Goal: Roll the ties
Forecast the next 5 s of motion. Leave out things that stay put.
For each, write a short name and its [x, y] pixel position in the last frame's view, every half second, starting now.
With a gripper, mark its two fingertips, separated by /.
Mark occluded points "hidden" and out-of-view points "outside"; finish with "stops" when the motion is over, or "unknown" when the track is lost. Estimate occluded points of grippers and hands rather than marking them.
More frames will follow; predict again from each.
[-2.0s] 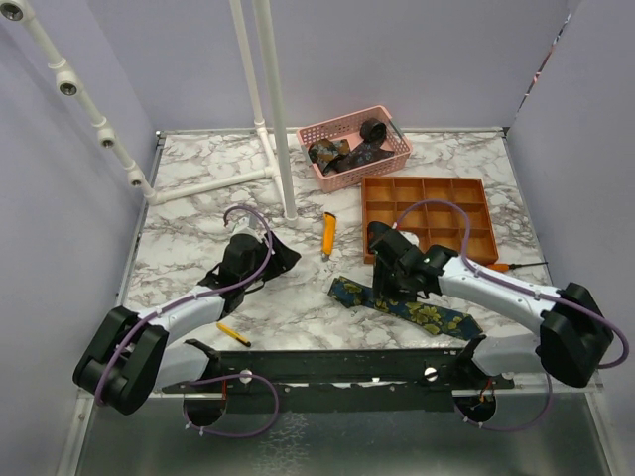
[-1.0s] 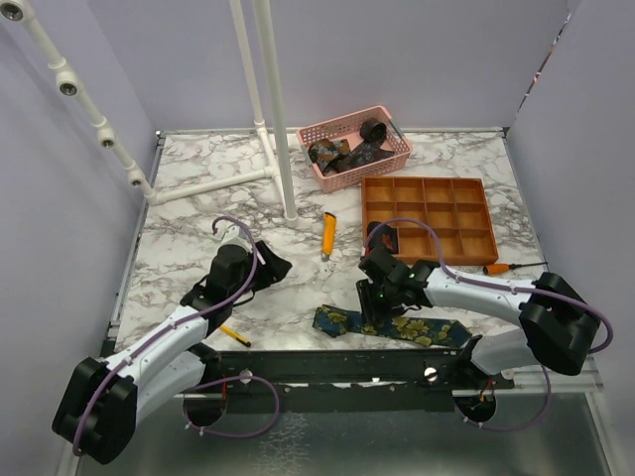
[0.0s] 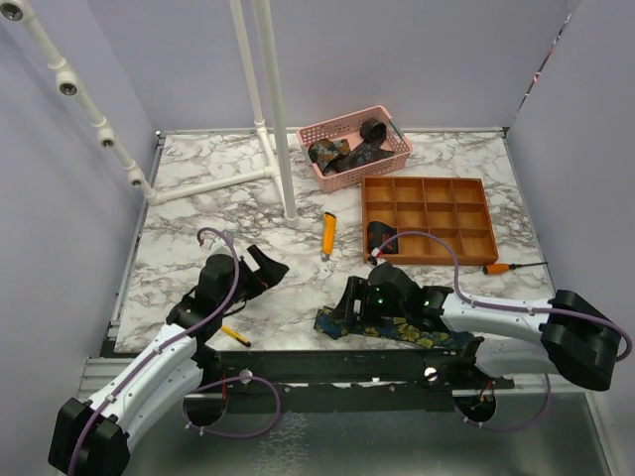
blue floral tie: [392, 327] [388, 325] [385, 323] [385, 323] [385, 323] [379, 320] [378, 319] [381, 318] [383, 318] [383, 317] [380, 313]
robot's left gripper: [264, 278]/[286, 266] [270, 282]/[291, 271] [276, 287]/[295, 277] [275, 288]/[294, 278] [276, 291]/[294, 281] [279, 293]/[297, 283] [286, 299]/[303, 290] [301, 306]/[318, 299] [308, 318]/[321, 315] [317, 317]/[325, 316] [318, 316]/[321, 316]
robot's right gripper: [331, 317]/[351, 321] [322, 317]/[332, 316] [314, 309]/[331, 301] [329, 314]/[351, 313] [321, 319]/[338, 321] [319, 316]/[322, 316] [325, 316]/[327, 316] [329, 319]/[330, 320] [333, 320]/[333, 320] [333, 320]/[333, 320] [329, 309]/[339, 312]

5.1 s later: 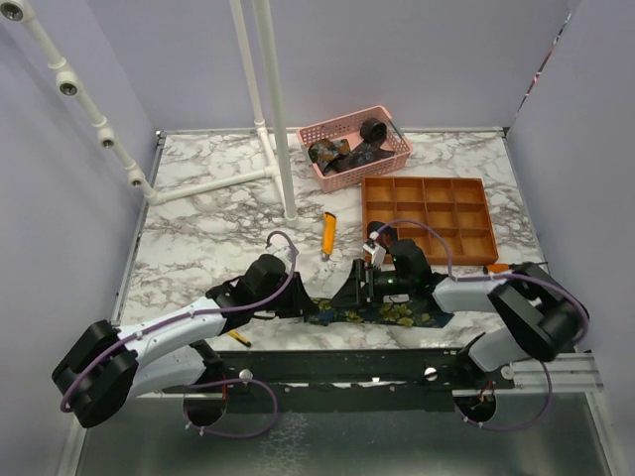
blue floral tie: [379, 312] [356, 299] [344, 298] [348, 300] [353, 299] [355, 298] [355, 297] [355, 296] [354, 295] [363, 294] [365, 295]
robot's left gripper: [314, 310]/[318, 310] [285, 300]/[289, 299] [272, 298]/[277, 298] [289, 294]/[292, 295] [295, 291]/[309, 295] [304, 283]/[337, 288] [288, 272]/[325, 269] [254, 270]/[282, 257] [267, 270]/[294, 261] [284, 278]/[309, 273] [306, 273]/[329, 273]
robot's right gripper: [331, 303]/[345, 306] [357, 298]/[377, 300] [365, 304]/[386, 306] [371, 307]/[392, 311] [376, 309]/[401, 316] [380, 312]/[406, 320] [362, 300]/[386, 305] [311, 291]/[335, 292] [317, 291]/[337, 293] [338, 290]/[347, 292] [340, 293]/[345, 293]

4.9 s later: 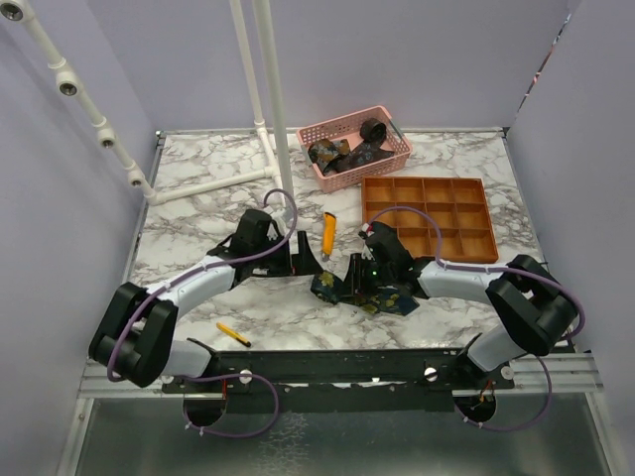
blue floral tie: [365, 295] [365, 295] [361, 293] [344, 288] [323, 284] [331, 283] [337, 282] stops
robot's left gripper: [298, 271]/[322, 270] [317, 286]/[334, 288] [327, 284]/[329, 284] [300, 281]/[305, 282] [289, 281]/[293, 282] [303, 279]/[310, 282] [306, 272]/[336, 282] [285, 262]/[322, 262] [275, 267]/[303, 259] [291, 270]/[317, 266] [305, 276]/[328, 272]
robot's right gripper: [340, 292]/[346, 293] [340, 293]/[344, 293] [337, 293]/[346, 293] [361, 293]/[376, 294] [376, 317]/[389, 320] [377, 320]/[391, 323] [376, 320]/[391, 324] [361, 299]/[380, 301] [331, 277]/[349, 277] [338, 279]/[352, 280] [345, 280]/[356, 281]

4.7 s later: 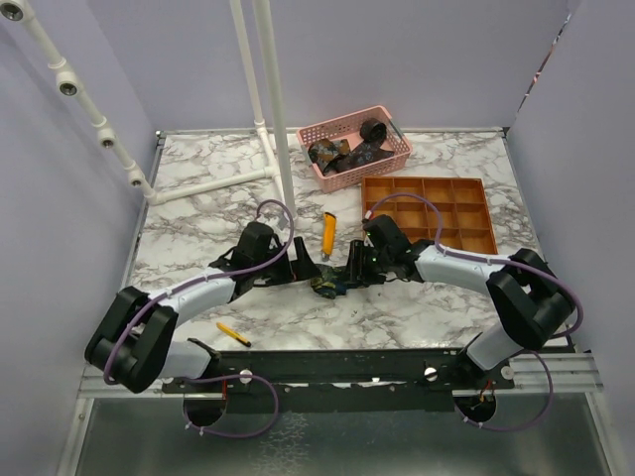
orange compartment tray: [429, 219] [429, 219] [429, 219] [429, 219] [429, 219] [429, 219] [429, 219] [429, 219] [429, 219] [425, 220] [397, 234]
robot's left gripper: [294, 276]/[320, 272] [312, 278]/[334, 274] [332, 285]/[336, 284] [329, 288]/[336, 288] [329, 290]/[336, 290] [324, 285]/[332, 286] [324, 284]/[332, 286] [323, 264]/[332, 266] [354, 257]/[364, 260] [375, 246]/[386, 249] [398, 249]/[408, 253]
robot's right gripper: [343, 280]/[356, 281] [345, 280]/[356, 281] [346, 281]/[356, 282] [360, 295]/[379, 297] [376, 288]/[387, 291] [376, 290]/[384, 292] [364, 270]/[370, 271] [404, 262]/[419, 268] [430, 242]/[450, 253] [417, 254]/[431, 261] [415, 264]/[432, 275]

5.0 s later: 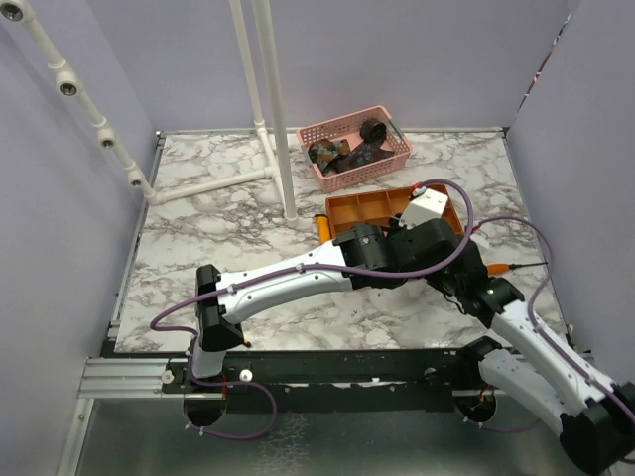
blue floral tie: hidden [386, 250] [410, 224] [400, 245] [393, 253] [391, 258] [383, 262] stops
robot's left gripper: [399, 249]/[409, 253] [379, 251]/[388, 250] [404, 226]/[412, 223] [394, 252]/[401, 249] [379, 261]/[386, 259] [375, 257]/[383, 256] [365, 264]/[373, 263] [364, 268]/[383, 267] [367, 265]/[401, 265] [335, 256]/[374, 254] [272, 259]/[305, 253]
robot's right gripper: [415, 264]/[432, 275] [457, 247]/[472, 263] [453, 255]/[468, 270] [452, 256]/[468, 271] [453, 256]/[468, 271] [454, 256]/[469, 271] [456, 256]/[470, 271] [454, 256]/[469, 271] [454, 256]/[469, 271] [415, 257]/[437, 266] [367, 257]/[384, 258]

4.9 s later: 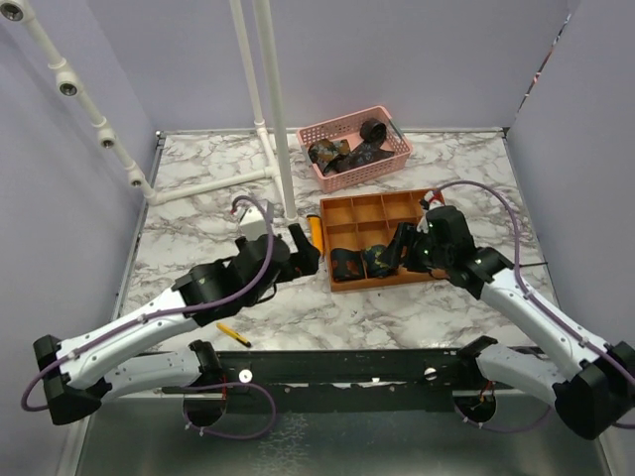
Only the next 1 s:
robot's left gripper: [282, 257]/[317, 251] [263, 261]/[296, 256] [261, 265]/[297, 261]
robot's right gripper: [379, 258]/[398, 261] [362, 263]/[378, 266] [367, 254]/[387, 257]

